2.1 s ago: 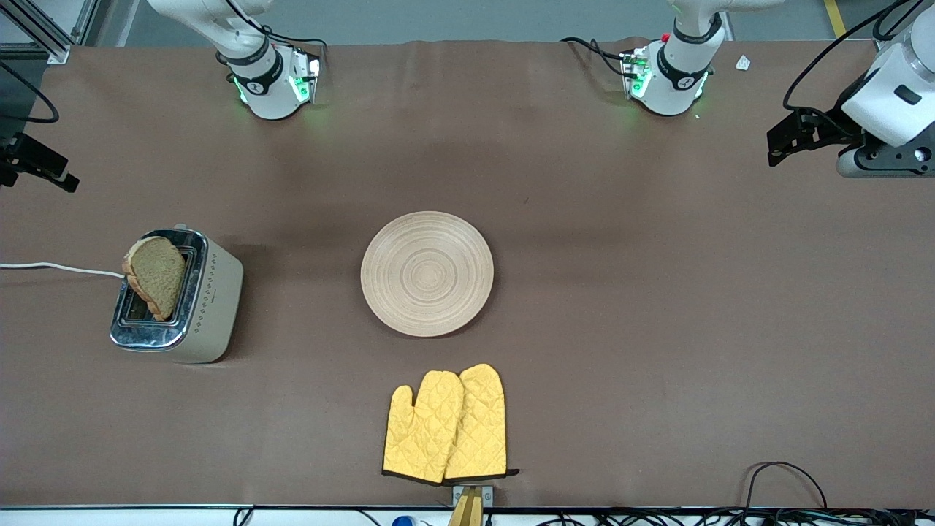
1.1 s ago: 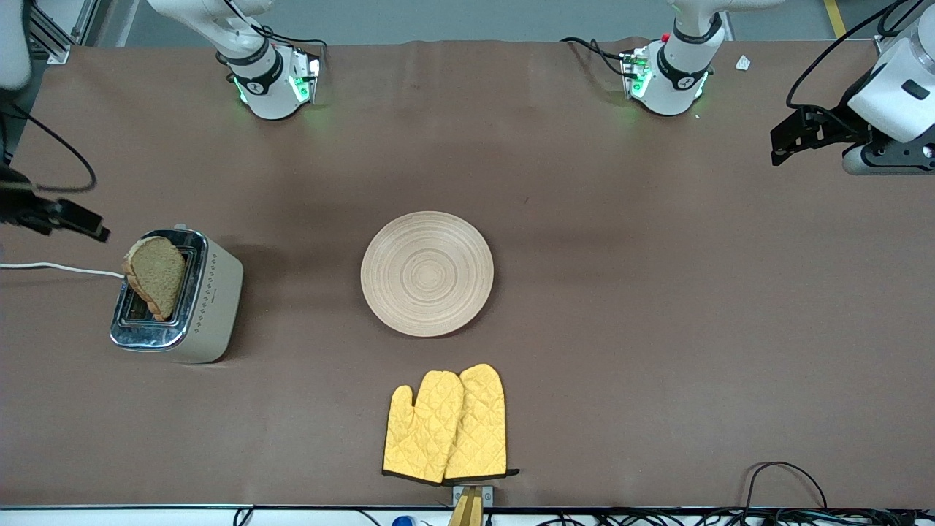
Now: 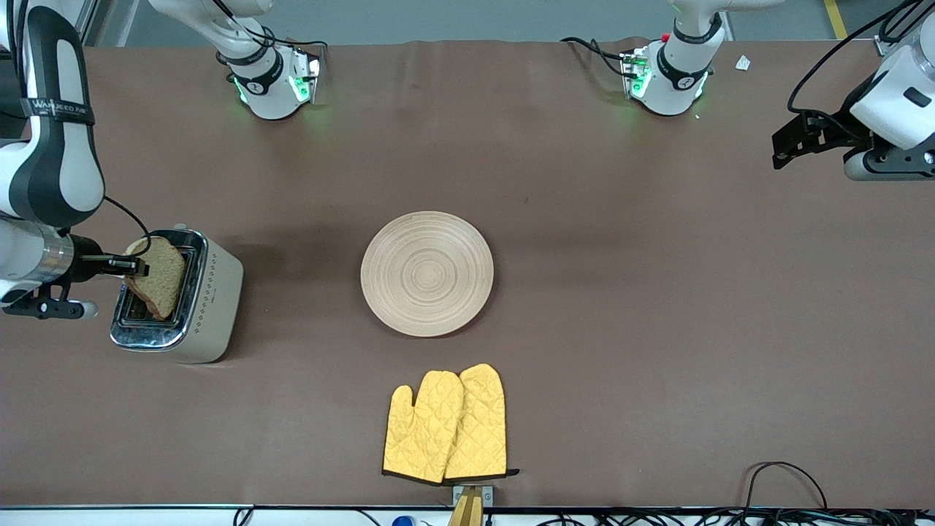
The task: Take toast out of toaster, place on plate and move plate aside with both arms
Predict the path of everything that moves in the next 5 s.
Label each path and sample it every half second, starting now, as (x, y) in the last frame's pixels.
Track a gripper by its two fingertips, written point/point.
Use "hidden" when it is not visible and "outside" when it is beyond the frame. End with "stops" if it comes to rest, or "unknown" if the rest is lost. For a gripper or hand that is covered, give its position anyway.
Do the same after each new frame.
slice of toast: (156, 278) (150, 272) (257, 275) (377, 278) (431, 275) (431, 283) stops
robot's left gripper: (778, 163)/(843, 163) (778, 163)/(843, 163) (779, 163)/(844, 163) (779, 164)/(844, 163) (784, 165)/(849, 163) (788, 165)/(853, 164) (788, 165)/(852, 164) (779, 171)/(842, 170) (690, 236)/(736, 242) (589, 275)/(621, 286) (511, 276)/(536, 285)
robot's right gripper: (129, 269)/(145, 270) (128, 262)/(133, 262) (208, 256)/(213, 256) (356, 272)/(359, 272) (422, 270)/(425, 271) (401, 280)/(420, 283) (314, 302)/(346, 304) (193, 296)/(233, 298) (93, 283)/(138, 288) outside/(57, 249) outside/(37, 235)

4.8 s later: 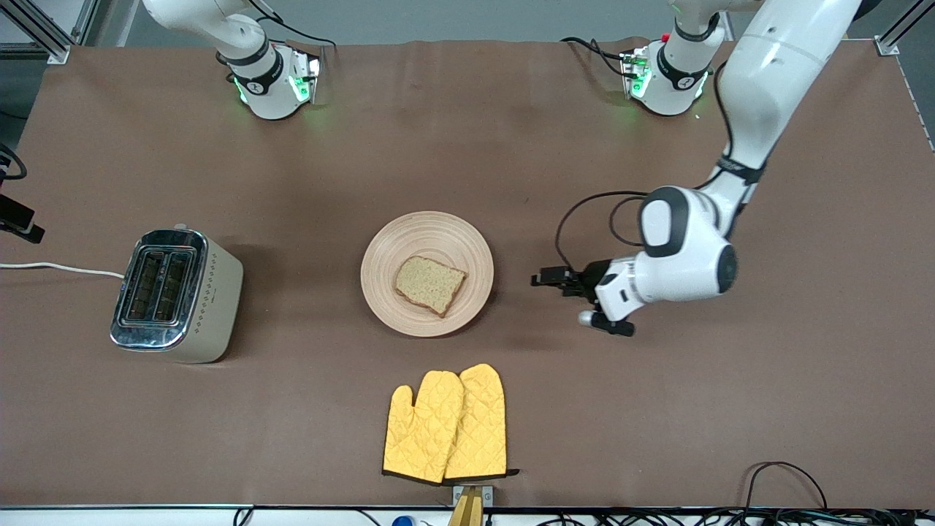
slice of toast: (430, 285) (430, 285) (430, 285) (430, 285) (430, 291) (443, 313) (508, 332) (606, 323) (656, 314) (667, 311) (670, 314)
round wooden plate: (427, 273) (427, 273) (427, 273) (427, 273) (427, 279) (440, 299) (503, 318) (602, 311) (654, 302) (664, 300) (667, 303)
robot's left gripper: (535, 281)/(564, 291) (506, 279)/(523, 288) (492, 291)/(503, 298) (479, 288)/(487, 293) (478, 287)/(480, 288) (492, 307)/(494, 308) (572, 322)/(574, 322) (682, 315)/(683, 316) (723, 294)/(723, 295) stops
robot's right gripper: outside/(37, 237) outside/(46, 235) outside/(46, 219) (1, 198)/(63, 196) (14, 194)/(74, 196) (9, 177)/(70, 179) stops

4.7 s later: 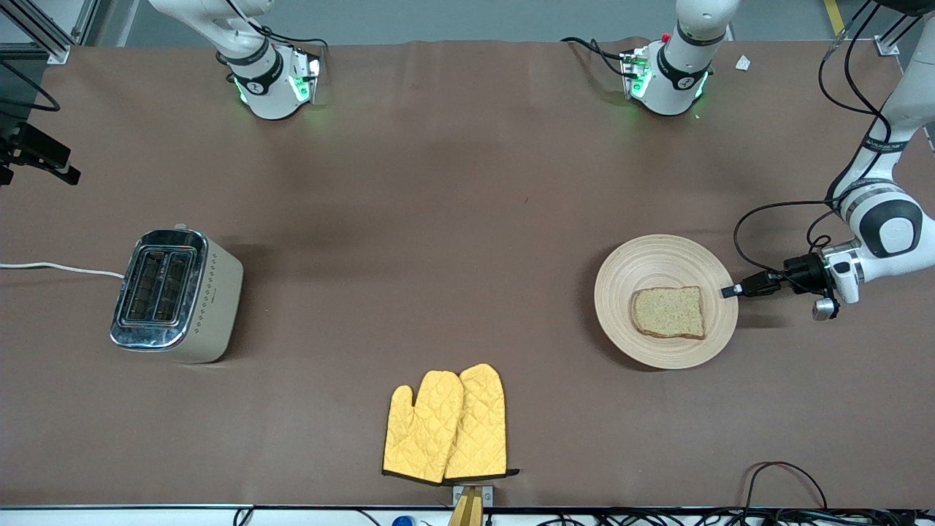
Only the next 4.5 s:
robot's left gripper: (725, 295)/(725, 296) (725, 300)/(726, 301) (749, 306)/(752, 314) (800, 303)/(816, 319) (796, 264)/(830, 282) (753, 246)/(796, 258) (738, 213)/(796, 222) (743, 174)/(804, 183) (759, 159)/(823, 164) (773, 161)/(839, 163)

